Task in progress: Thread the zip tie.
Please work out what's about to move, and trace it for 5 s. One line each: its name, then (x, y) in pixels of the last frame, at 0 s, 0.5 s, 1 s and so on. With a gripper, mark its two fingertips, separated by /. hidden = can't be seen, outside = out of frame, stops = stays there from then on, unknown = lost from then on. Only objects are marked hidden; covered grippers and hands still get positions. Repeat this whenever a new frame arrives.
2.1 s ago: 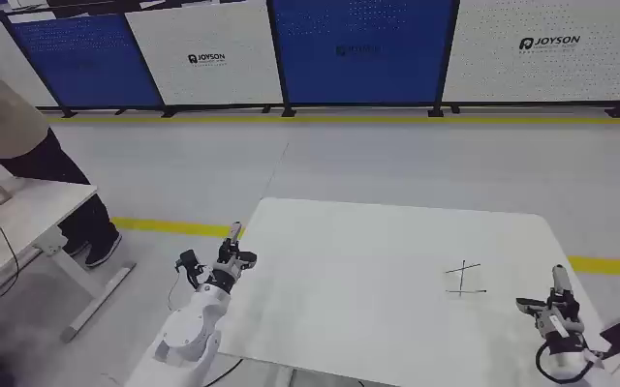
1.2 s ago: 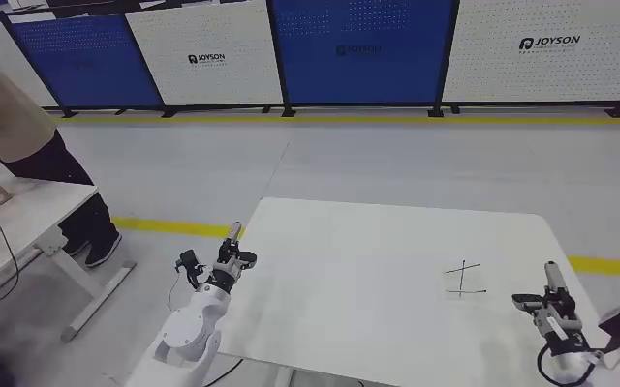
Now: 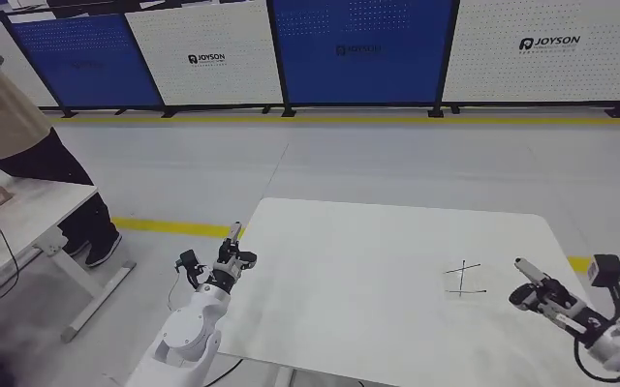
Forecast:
robot's right gripper: (519, 260)/(514, 291) (481, 256)/(495, 290) (490, 260)/(499, 291) (462, 274)/(489, 300) (471, 272)/(501, 295) (463, 278)/(506, 301) (468, 268)/(507, 296) (464, 270)/(510, 301) (458, 272)/(505, 302) (464, 270)/(507, 299) (472, 282)/(502, 300)

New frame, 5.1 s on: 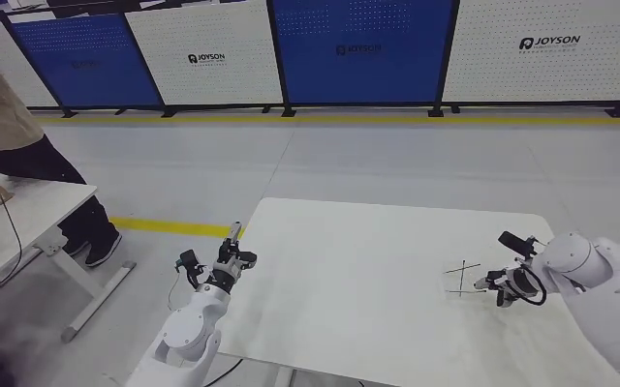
black zip tie: (467, 291) (467, 292) (467, 292) (469, 293) (472, 291) (477, 286) (478, 280) (479, 273) (462, 292) (438, 277) (424, 260)
robot's right gripper: (473, 284)/(500, 300) (474, 286)/(495, 298) (478, 289)/(488, 294) (482, 289)/(489, 293) (488, 290)/(488, 291) (491, 285)/(492, 285) (494, 282)/(495, 282) (497, 272)/(497, 272) (478, 291)/(478, 292) (468, 263)/(468, 263) (443, 261)/(443, 261)

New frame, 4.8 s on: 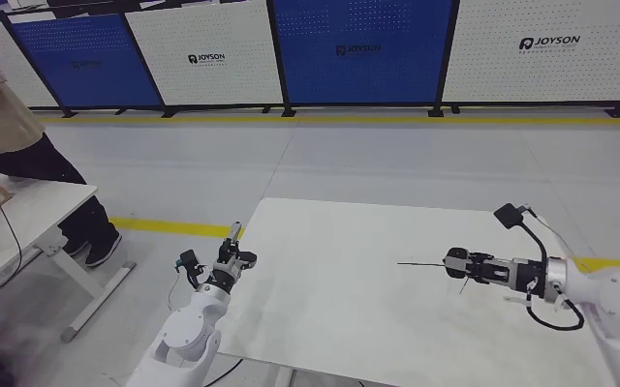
black zip tie: (422, 264) (425, 254) (410, 241) (408, 238) (407, 234) (403, 230) (399, 226) (391, 230) (390, 231) (386, 235) (386, 235)
robot's right gripper: (442, 261)/(442, 261) (445, 253)/(445, 253) (427, 238)/(428, 238) (428, 238)/(428, 238) (423, 232)/(424, 231) (419, 235)/(420, 235) (413, 224)/(414, 224) (404, 228)/(405, 228) (403, 227)/(404, 226) (396, 234)/(397, 233) (396, 234)/(397, 233)

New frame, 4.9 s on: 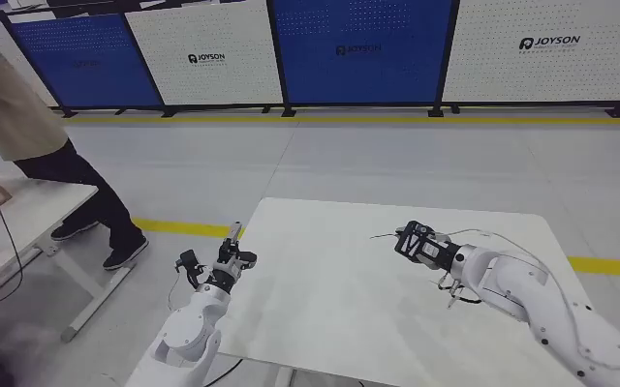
black zip tie: (386, 235) (386, 235) (375, 239) (375, 239) (371, 244) (368, 250) (364, 252) (360, 252) stops
robot's left gripper: (249, 253)/(237, 221) (283, 276)/(278, 233) (293, 296)/(285, 250) (302, 299)/(285, 248) (302, 299)/(285, 248) (302, 299)/(285, 248) (302, 299)/(285, 247) (302, 299)/(285, 247) (308, 293)/(288, 241) (318, 289)/(300, 238) (326, 281)/(309, 231)
robot's right gripper: (396, 234)/(397, 233) (396, 234)/(397, 233) (387, 238)/(387, 237) (387, 239)/(387, 239) (386, 241)/(386, 240) (376, 253)/(376, 252) (376, 253)/(376, 252) (368, 254)/(368, 253) stops

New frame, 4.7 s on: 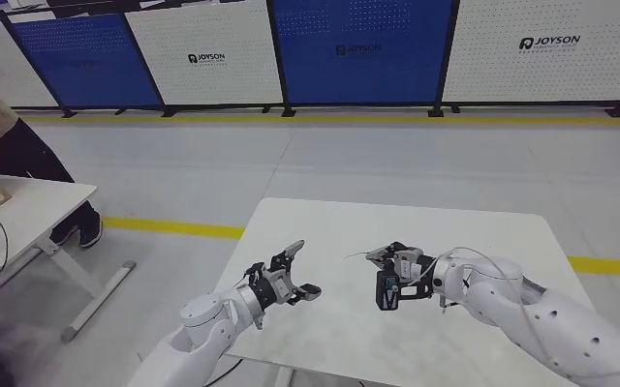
black zip tie: (358, 253) (358, 253) (358, 253) (357, 254) (356, 256) (353, 257) (350, 258) (350, 258) (344, 258) stops
robot's left gripper: (318, 289)/(300, 237) (331, 282)/(315, 232) (329, 280)/(313, 230) (329, 280)/(313, 230) (329, 280)/(313, 230) (329, 280)/(313, 230) (330, 280)/(314, 230) (342, 285)/(326, 233) (345, 289)/(331, 237) (348, 286)/(332, 234) (349, 271)/(336, 235)
robot's right gripper: (368, 254)/(368, 253) (368, 254)/(368, 253) (368, 254)/(368, 253) (368, 254)/(368, 253) (368, 254)/(368, 253) (360, 259)/(360, 258) (361, 258)/(361, 257) (362, 258)/(362, 257) (349, 257)/(349, 256) stops

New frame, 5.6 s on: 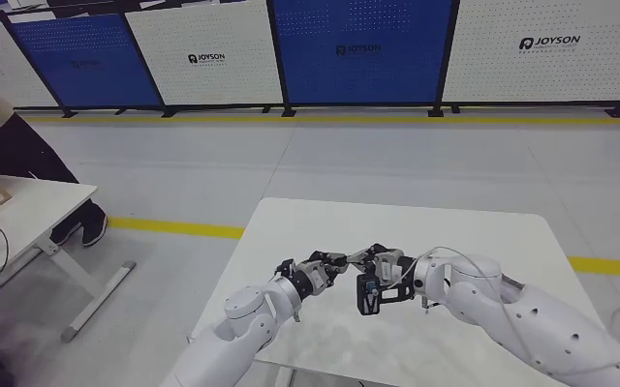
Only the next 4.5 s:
robot's right gripper: (349, 257)/(349, 256) (360, 266)/(373, 217) (370, 264)/(396, 207) (362, 263)/(392, 225) (362, 258)/(390, 238) (369, 258)/(387, 258) (374, 258)/(379, 273) (370, 249)/(374, 279) (369, 248)/(373, 278) (354, 250)/(363, 281)

